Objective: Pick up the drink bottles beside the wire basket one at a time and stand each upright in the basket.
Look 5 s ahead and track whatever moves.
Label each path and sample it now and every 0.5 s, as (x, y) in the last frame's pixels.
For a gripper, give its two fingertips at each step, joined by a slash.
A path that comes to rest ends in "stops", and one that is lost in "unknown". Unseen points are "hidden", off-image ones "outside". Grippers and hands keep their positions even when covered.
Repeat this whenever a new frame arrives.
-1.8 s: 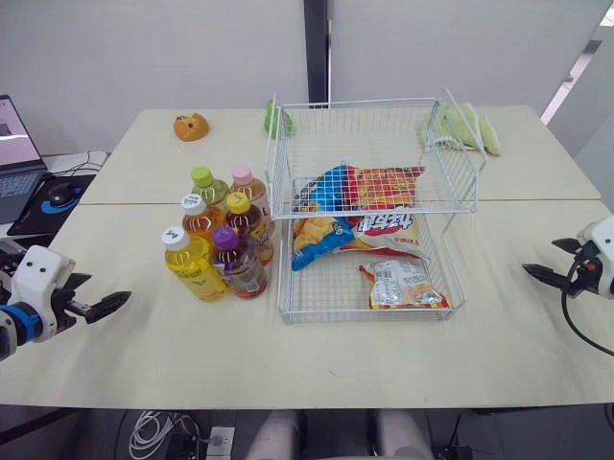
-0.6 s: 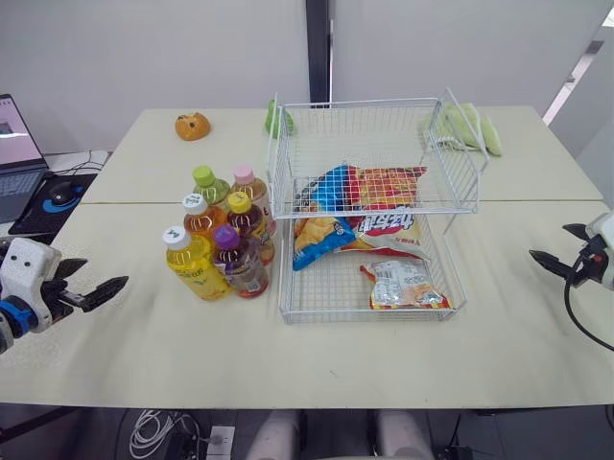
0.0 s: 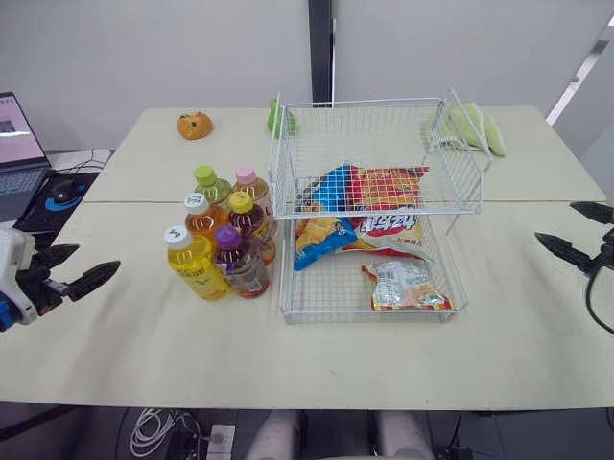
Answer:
yellow juice bottle with white cap: (199, 264) (199, 264) (203, 263) (206, 262) (206, 262) (206, 262) (186, 264) (85, 183) (234, 23) (352, 61) (426, 101)
orange tea bottle with white cap: (211, 232) (211, 232) (216, 230) (221, 228) (221, 228) (221, 228) (221, 228) (222, 226) (222, 225) hidden hidden
green tea bottle with green cap: (217, 201) (217, 201) (223, 199) (227, 197) (227, 197) (227, 197) (227, 197) (228, 195) (228, 195) hidden (221, 194)
peach drink bottle with pink cap: (254, 201) (254, 201) (260, 200) (265, 198) (265, 198) (265, 198) (265, 198) (266, 197) (266, 195) hidden hidden
left gripper: (80, 245)/(121, 262) (64, 251)/(107, 266) (90, 238)/(137, 252) (129, 215)/(180, 228) (168, 211)/(218, 221) (186, 218)/(224, 228) (173, 219)/(197, 226) (63, 113)/(90, 125) outside outside (453, 34)/(471, 52)
right gripper: (570, 204)/(534, 234) (556, 101)/(539, 170) (463, 134)/(466, 205) (388, 160)/(409, 234) (390, 160)/(410, 231) (390, 158)/(407, 227) (399, 149)/(414, 220) (452, 111)/(449, 178) (502, 122)/(485, 182) (528, 117)/(495, 174) (545, 115)/(503, 170)

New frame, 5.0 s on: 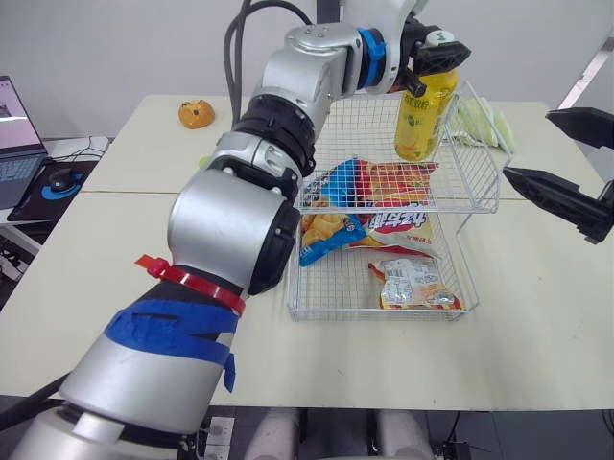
orange tea bottle with white cap: hidden hidden (213, 224) (212, 224) (219, 223) (221, 221) (220, 221) (215, 226) (156, 140) (191, 85) (308, 93)
left gripper: (453, 34)/(471, 52) (455, 29)/(492, 56) (336, 0)/(372, 0) (143, 106)/(187, 126) (112, 176)/(158, 195) (163, 184)/(209, 196) (185, 179)/(224, 187) (194, 185)/(219, 191) (124, 76)/(145, 79) (163, 7)/(183, 13) (306, 18)/(325, 31)
right gripper: (545, 115)/(503, 170) (555, 109)/(508, 161) (551, 102)/(507, 161) (463, 118)/(444, 183) (412, 142)/(410, 207) (404, 150)/(406, 215) (401, 145)/(402, 211) (398, 140)/(398, 206) (425, 121)/(418, 185) (469, 110)/(450, 171) (510, 110)/(480, 168)

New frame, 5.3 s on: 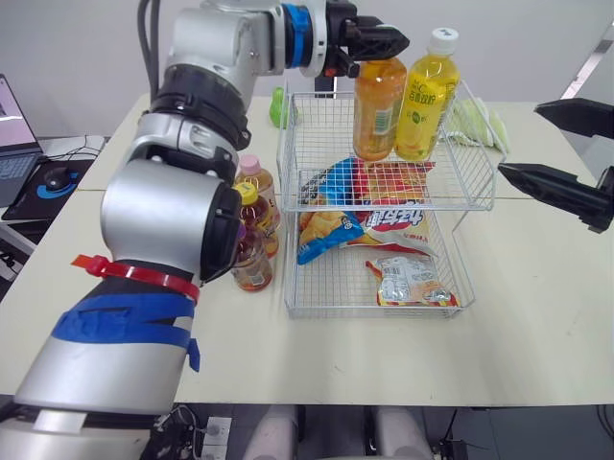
green tea bottle with green cap: hidden hidden (218, 192) (217, 192) (221, 191) (219, 191) (216, 192) (215, 191) (191, 160) (207, 79) (290, 38)
left gripper: (391, 25)/(410, 42) (398, 24)/(426, 43) (302, 5)/(338, 9) (129, 102)/(173, 123) (91, 183)/(137, 205) (135, 171)/(180, 186) (175, 149)/(217, 160) (191, 148)/(223, 157) (173, 111)/(196, 120) (132, 50)/(158, 63) outside
right gripper: (534, 109)/(498, 167) (540, 108)/(501, 167) (527, 110)/(490, 169) (454, 125)/(435, 187) (416, 137)/(407, 198) (411, 138)/(402, 199) (411, 138)/(402, 199) (413, 137)/(403, 198) (421, 130)/(409, 192) (447, 116)/(429, 178) (475, 109)/(450, 168)

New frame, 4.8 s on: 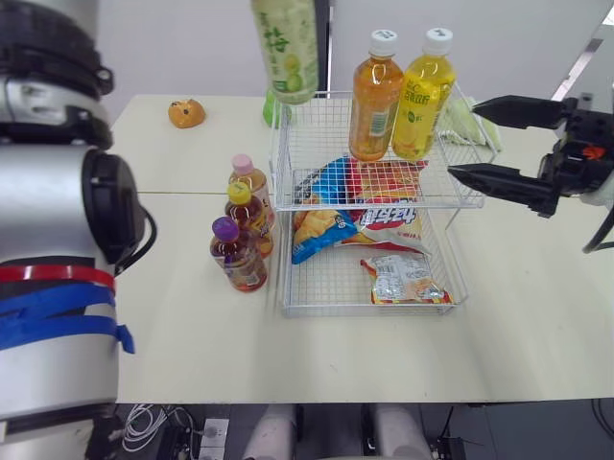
green tea bottle with green cap: (285, 29) (297, 53) (308, 77) (318, 96) (323, 97) (327, 98) (331, 99) (335, 100) (332, 99) (339, 97) (331, 97)
dark tea bottle with purple cap: (238, 257) (236, 257) (235, 258) (234, 258) (237, 257) (241, 256) (244, 256) (248, 255) (242, 258) (143, 117) (362, 62)
left gripper: outside outside outside (224, 31)/(259, 36) (142, 189)/(180, 214) (156, 220)/(194, 242) (193, 220)/(232, 233) (230, 219)/(270, 223) (230, 223)/(251, 230) (100, 33)/(129, 45) (369, 0)/(393, 0)
right gripper: (471, 109)/(447, 169) (481, 109)/(455, 168) (491, 108)/(462, 167) (494, 112)/(466, 171) (467, 134)/(457, 199) (456, 140)/(451, 207) (449, 143)/(447, 210) (441, 146)/(443, 213) (443, 143)/(442, 209) (457, 139)/(450, 202) (487, 137)/(474, 198)

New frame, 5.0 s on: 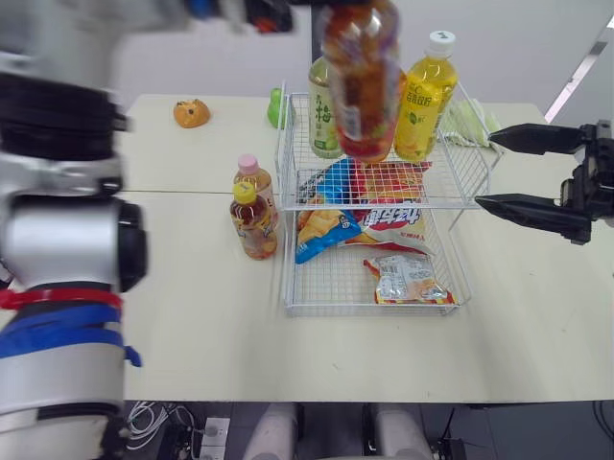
dark tea bottle with purple cap: (362, 62) (401, 104) (426, 131) (428, 133) (430, 133) (433, 134) stops
iced tea bottle with yellow cap: (253, 222) (251, 222) (249, 223) (248, 224) (250, 224) (254, 223) (255, 222) (255, 222) (227, 195) (203, 157) (273, 144)
left gripper: (369, 0)/(393, 0) (420, 39)/(441, 54) (456, 49)/(481, 81) (343, 36)/(376, 79) (223, 69)/(259, 107) (218, 150)/(260, 170) (227, 185)/(269, 191) (239, 186)/(267, 188) (209, 149)/(233, 155) (182, 96)/(209, 110) (268, 80)/(292, 98)
right gripper: (487, 137)/(474, 198) (501, 138)/(482, 199) (512, 138)/(489, 200) (505, 140)/(485, 206) (483, 145)/(471, 215) (456, 151)/(451, 221) (446, 152)/(445, 223) (447, 150)/(447, 221) (457, 144)/(453, 213) (472, 137)/(463, 203) (489, 137)/(474, 202)

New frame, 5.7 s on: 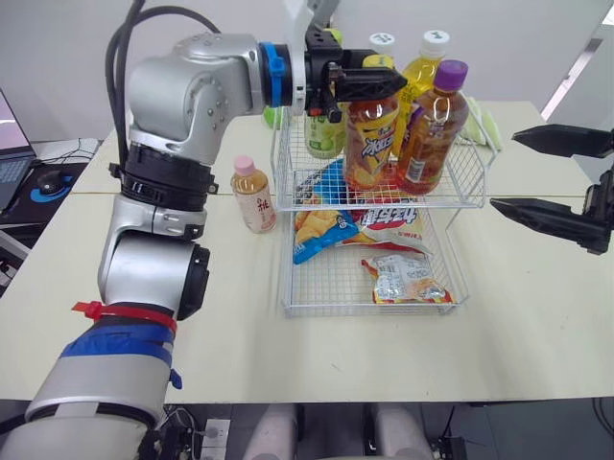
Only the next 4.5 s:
iced tea bottle with yellow cap: (370, 127) (376, 133) (370, 133) (375, 134) (385, 135) (381, 134) (382, 134) (386, 134) (387, 134) (382, 133)
peach drink bottle with pink cap: (252, 195) (252, 195) (248, 197) (251, 197) (259, 195) (257, 195) (250, 186) (207, 137) (200, 53) (275, 21)
left gripper: (389, 57)/(408, 81) (399, 60)/(421, 89) (293, 0)/(324, 30) (129, 106)/(173, 130) (168, 166)/(215, 177) (224, 161)/(267, 166) (231, 146)/(269, 147) (187, 78)/(219, 86) (152, 0)/(178, 0) outside
right gripper: (511, 136)/(489, 201) (515, 137)/(493, 201) (511, 129)/(491, 197) (470, 135)/(458, 205) (456, 135)/(447, 206) (456, 135)/(447, 205) (462, 132)/(452, 204) (472, 132)/(460, 201) (483, 130)/(467, 199) (486, 128)/(470, 196)

